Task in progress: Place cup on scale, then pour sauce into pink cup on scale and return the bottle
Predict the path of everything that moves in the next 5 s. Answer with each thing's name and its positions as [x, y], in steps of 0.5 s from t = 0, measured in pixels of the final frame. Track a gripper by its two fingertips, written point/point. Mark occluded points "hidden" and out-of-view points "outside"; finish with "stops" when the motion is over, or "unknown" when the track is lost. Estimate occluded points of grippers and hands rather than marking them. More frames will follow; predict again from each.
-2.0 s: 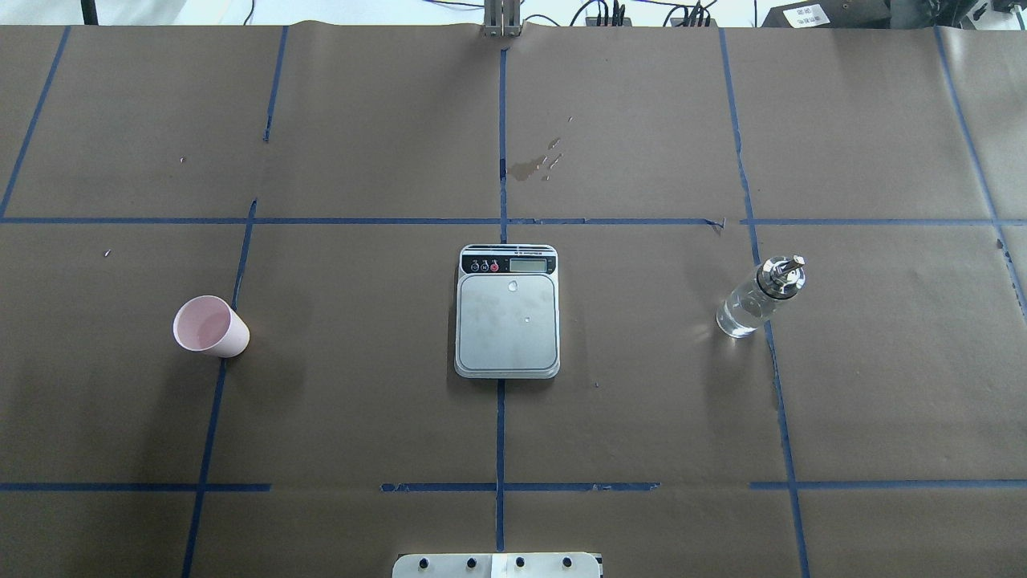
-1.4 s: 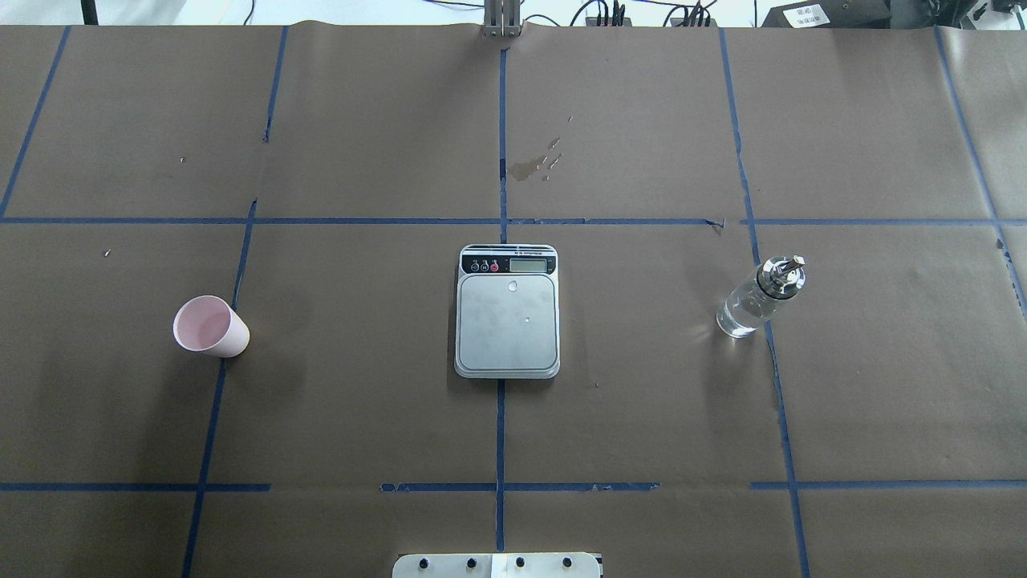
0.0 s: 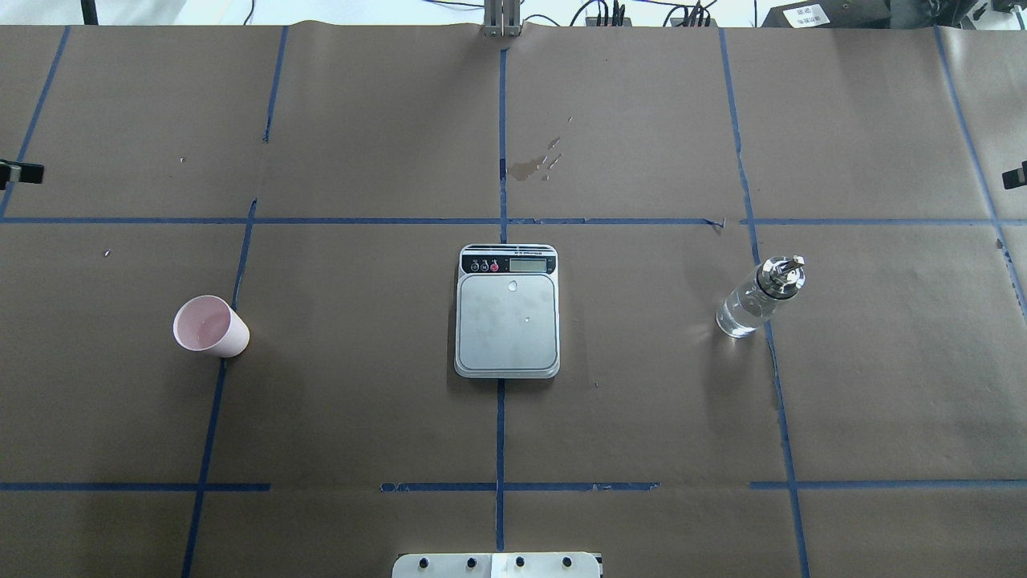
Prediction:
pink cup: [212, 328] [212, 328] [212, 328] [212, 328] [216, 322] [227, 309] [316, 267] [403, 269] [490, 271] [505, 280] [505, 290]
robot's left gripper: [7, 154]/[51, 178] [102, 226]/[155, 235] [151, 288]/[201, 296] [161, 308]/[200, 315] [187, 313]/[193, 314] [198, 304]/[200, 304] [296, 255]/[297, 256] [433, 240]/[434, 240] [476, 263]/[478, 263] [479, 278]/[481, 278] [480, 286]/[481, 286]

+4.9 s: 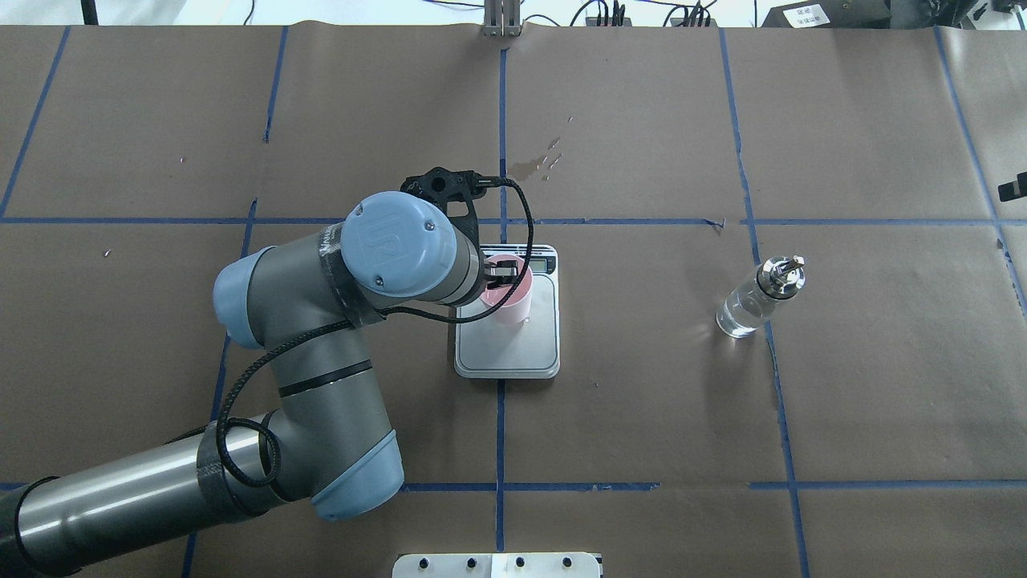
robot's left gripper: [480, 286]/[481, 286] [474, 288]/[486, 287] [443, 289]/[494, 287] [361, 225]/[428, 233] [178, 149]/[246, 170] outside outside outside outside stops
robot's right gripper: [1005, 192]/outside [1005, 193]/outside [1005, 192]/outside [1003, 189]/outside [994, 174]/outside [988, 172]/outside [951, 181]/[1008, 182] [850, 228]/[911, 234] [779, 311]/[846, 314] [752, 343]/[815, 341] [733, 344]/[794, 341]

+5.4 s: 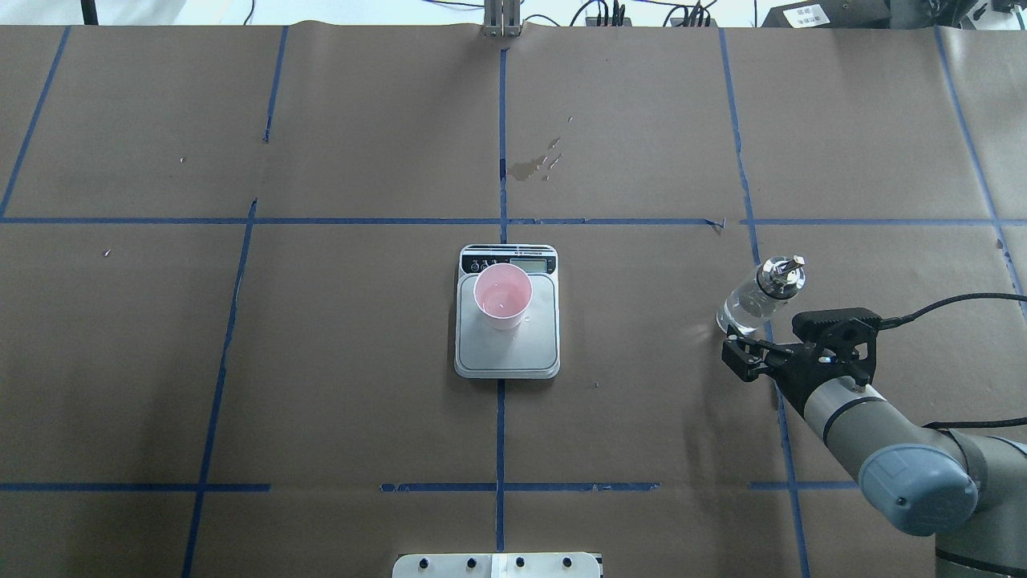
clear glass bottle with metal spout: [759, 297] [759, 296] [759, 296] [762, 290] [766, 279] [764, 257] [761, 234] [738, 209] [692, 196] [666, 202] [645, 210]
robot's right gripper: [732, 331]/[792, 325] [729, 304]/[791, 298] [726, 293]/[788, 286] [736, 286]/[781, 282] [738, 275]/[782, 270] [735, 258]/[780, 241] [733, 219]/[779, 199] [715, 207]/[759, 182] [669, 203]/[708, 173] [629, 228]/[657, 197] [622, 231]/[638, 200]

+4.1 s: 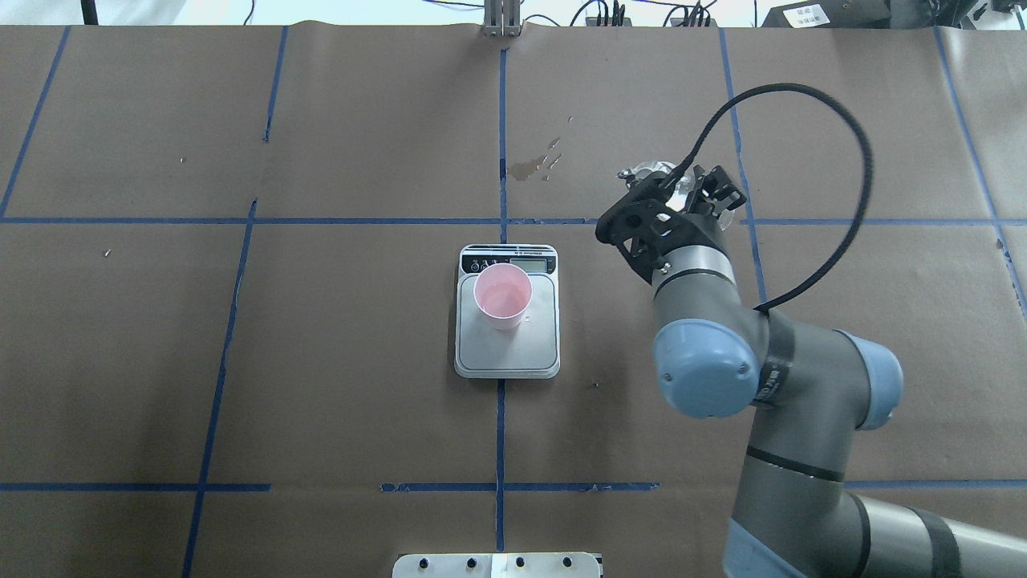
clear glass bottle with metal spout: [684, 194] [662, 203] [641, 212] [624, 216] [617, 214] [618, 212] [618, 212] [617, 211] [616, 210] [612, 213] [608, 224]
robot's right gripper: [660, 207]/[698, 175] [625, 232]/[651, 201] [622, 230]/[636, 199] [612, 222]/[616, 193] [612, 220]/[609, 194] [614, 219]/[608, 192] [613, 218]/[607, 192] [612, 218]/[606, 192] [612, 217]/[607, 191] [607, 221]/[608, 192] [594, 229]/[608, 199]

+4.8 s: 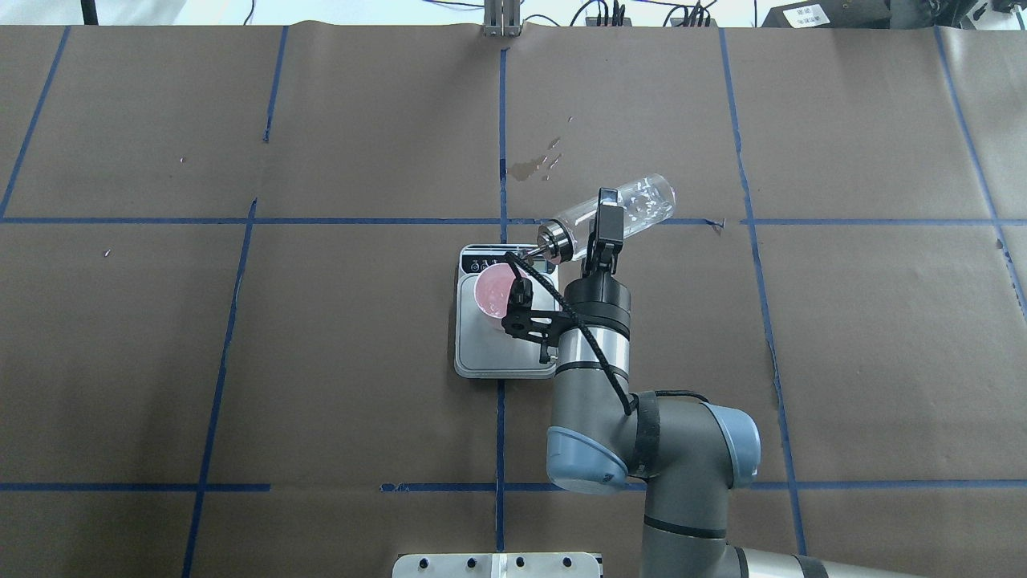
clear glass bottle with metal spout: [608, 217] [607, 236] [622, 251] [673, 259] [725, 266] [768, 274] [774, 285] [764, 296] stops
robot's right gripper: [599, 225]/[606, 195] [592, 236]/[618, 209] [585, 237]/[630, 222] [612, 231]/[660, 222] [664, 245]/[711, 245] [749, 267]/[794, 267] [743, 279]/[787, 279] [738, 286]/[782, 285] stops

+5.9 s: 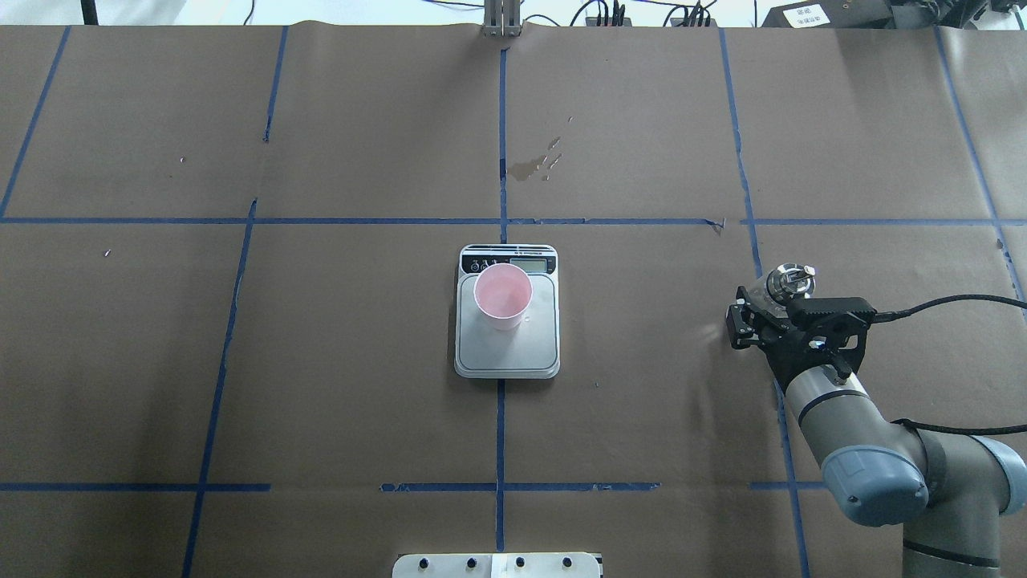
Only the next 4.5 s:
robot's right gripper: [743, 291]/[787, 290] [741, 293]/[791, 291] [734, 296]/[797, 294] [728, 312]/[790, 309] [729, 337]/[791, 331] [771, 347]/[835, 340] [828, 352]/[892, 339] [900, 304]/[964, 287] [1020, 240]/outside outside

